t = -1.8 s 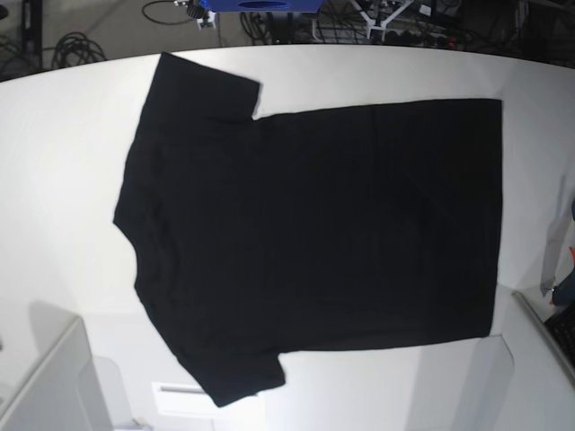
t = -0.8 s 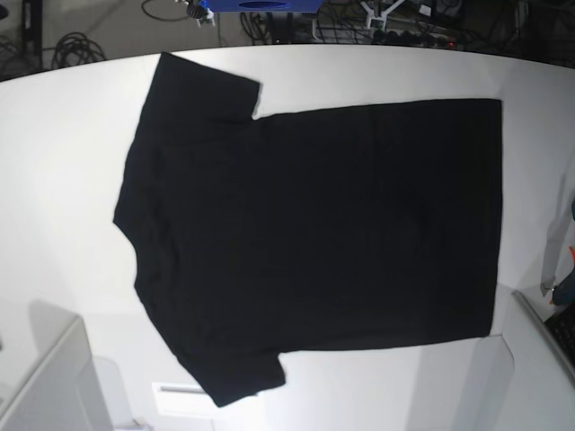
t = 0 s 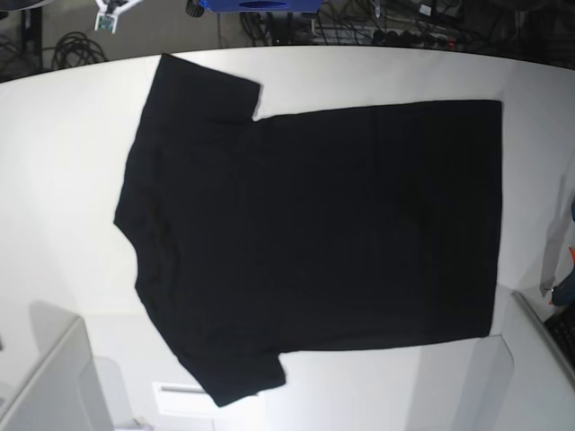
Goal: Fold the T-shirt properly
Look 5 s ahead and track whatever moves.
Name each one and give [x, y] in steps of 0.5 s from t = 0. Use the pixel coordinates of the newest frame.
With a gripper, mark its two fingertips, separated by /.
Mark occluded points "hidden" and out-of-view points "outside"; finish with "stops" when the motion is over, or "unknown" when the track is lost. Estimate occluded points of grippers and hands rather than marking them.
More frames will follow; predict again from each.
black T-shirt: [303, 229] [303, 229] [303, 229] [303, 229] [303, 229] [303, 224] [306, 202] [306, 194] [308, 219] [311, 240] [311, 240]
robot's left gripper: [491, 6]/[491, 6] [544, 56]/[527, 57] [530, 76]/[498, 82] [545, 86]/[514, 94] [523, 95]/[497, 107] [482, 122]/[470, 127] [487, 108]/[486, 108] [484, 100]/[483, 100] [490, 170]/[490, 170] [477, 198]/[477, 198] [482, 196]/[481, 197]
robot's right gripper: [123, 11]/[123, 11] [135, 101]/[115, 89] [142, 125]/[124, 111] [164, 114]/[153, 106] [158, 109]/[158, 109] [158, 109]/[158, 109] [140, 88]/[140, 88] [145, 103]/[145, 103] [134, 201]/[134, 201] [150, 232]/[150, 232] [153, 239]/[153, 238]

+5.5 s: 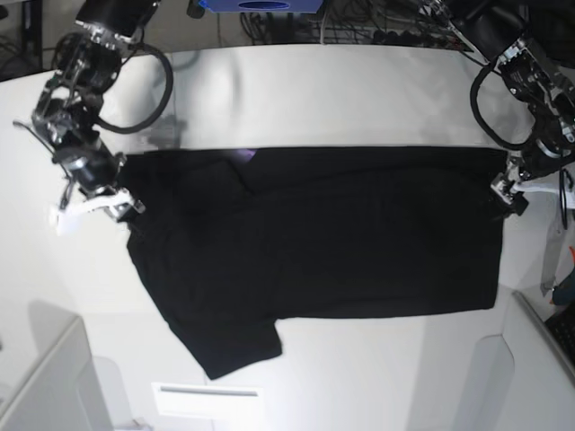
black T-shirt: [311, 240] [311, 240] [311, 240] [305, 213] [302, 178] [304, 159] [305, 149] stops
robot's left gripper: [521, 182]/[495, 214] [511, 137]/[484, 164] [505, 158]/[489, 179] [479, 158]/[478, 159] [488, 95]/[486, 96] [496, 78]/[494, 79] [495, 77]/[494, 78] [559, 83]/[531, 100] [566, 130]/[566, 130] [573, 128]/[552, 139] [573, 144]/[553, 157]
robot's right gripper: [138, 238]/[122, 223] [135, 150]/[126, 131] [135, 180]/[128, 158] [118, 150]/[118, 149] [114, 97]/[114, 96] [112, 80]/[111, 80] [112, 85]/[112, 84] [105, 107]/[92, 91] [122, 257]/[107, 243] [181, 274]/[156, 263] [170, 265]/[167, 264]

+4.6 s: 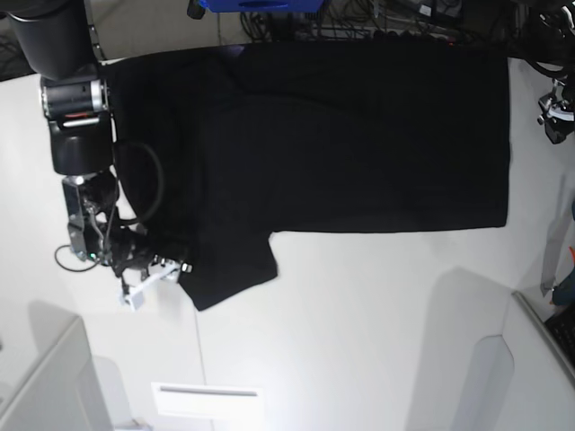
black T-shirt: [305, 147] [305, 147] [305, 147] [305, 147] [305, 146] [308, 137] [306, 120] [301, 104] [299, 101] [298, 98] [300, 92]
robot's left gripper: [573, 128]/[552, 140] [565, 165]/[545, 176] [519, 210]/[496, 218] [515, 219]/[493, 227] [499, 222]/[498, 222] [502, 206]/[501, 206] [498, 178]/[498, 178] [512, 160]/[511, 160] [505, 129]/[504, 129] [504, 117]/[503, 117] [504, 108]/[503, 108]
robot's right gripper: [185, 273]/[160, 263] [169, 264]/[168, 264] [170, 264]/[170, 264] [170, 264]/[170, 264] [174, 268]/[174, 268] [140, 236]/[140, 236] [126, 177]/[126, 177] [117, 148]/[117, 148] [101, 130]/[101, 130] [107, 108]/[106, 108] [108, 99]/[107, 99]

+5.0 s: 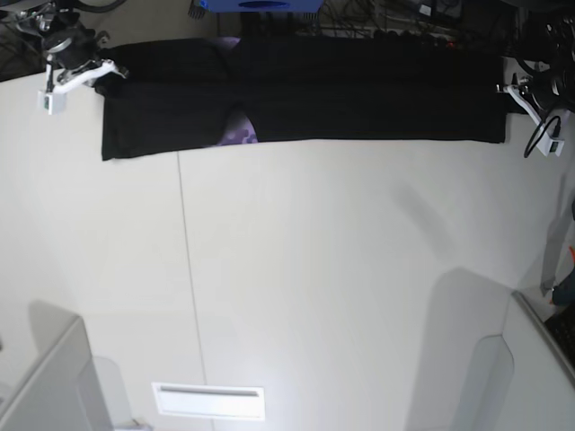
black T-shirt: [300, 92] [300, 93] [300, 93] [305, 154] [305, 161] [305, 161] [305, 161] [322, 160] [335, 161] [317, 163] [307, 163]
robot's left gripper: [504, 108]/[503, 108] [538, 127]/[506, 124] [469, 109]/[468, 109] [473, 150]/[473, 150] [500, 185]/[500, 185] [545, 159]/[517, 177] [501, 168]/[473, 182] [480, 172]/[478, 173] [510, 166]/[507, 167] [427, 173]/[425, 174] [383, 190]/[380, 192]
robot's right gripper: [108, 99]/[107, 99] [106, 110]/[93, 105] [119, 117]/[119, 117] [132, 183]/[132, 183] [123, 195]/[122, 195] [167, 185]/[167, 185] stops

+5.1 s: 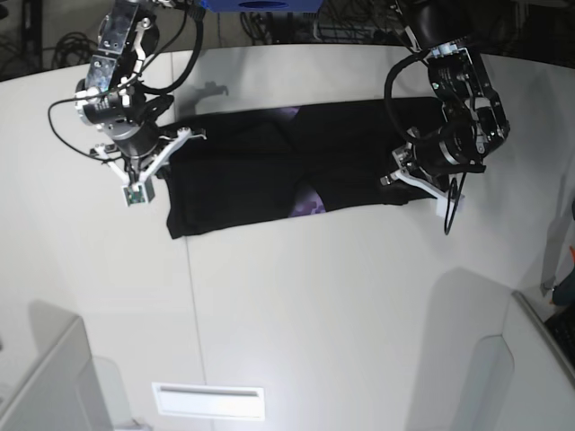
black T-shirt: [305, 163] [303, 164] [300, 165] [298, 165] [298, 165] [298, 165] [298, 165] [298, 165] [298, 165] [298, 165] [274, 164]
robot's left gripper: [381, 186]/[379, 188] [372, 196]/[370, 198] [363, 193]/[361, 194] [363, 193]/[360, 194] [350, 185]/[330, 192] [361, 204]/[349, 205] [523, 136]/[523, 136] [515, 119]/[515, 119] [470, 140]/[470, 140] [446, 150]/[446, 150] [400, 160]/[400, 160]
robot's right gripper: [166, 182]/[166, 182] [166, 183]/[166, 183] [166, 184]/[166, 184] [166, 185]/[166, 185] [166, 185]/[166, 185] [158, 186]/[157, 186] [162, 210]/[140, 204] [178, 203]/[156, 197] [191, 195]/[170, 190] [190, 189]/[180, 186] [167, 187]/[165, 186]

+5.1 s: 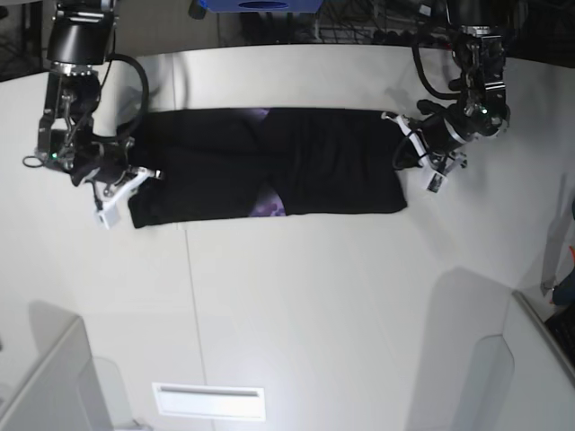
black T-shirt: [268, 164] [296, 169] [322, 167] [324, 170] [311, 179] [307, 182] [306, 179] [307, 177] [309, 176] [311, 172] [314, 168]
robot's left gripper: [387, 162]/[387, 162] [379, 174]/[379, 174] [386, 155]/[385, 155] [375, 151]/[375, 151] [360, 164]/[359, 164] [349, 163]/[349, 163] [394, 156]/[393, 156] [423, 127]/[423, 126] [423, 127]/[423, 127] [503, 135]/[503, 135] [519, 123]/[519, 123]
robot's right gripper: [158, 189]/[156, 188] [241, 205]/[238, 204] [325, 185]/[322, 184] [346, 196]/[343, 195] [326, 208]/[323, 208] [337, 218]/[334, 218] [342, 200]/[339, 200] [349, 199]/[346, 198] [362, 200]/[334, 196] [422, 165]/[391, 174] [366, 203]/[339, 211]

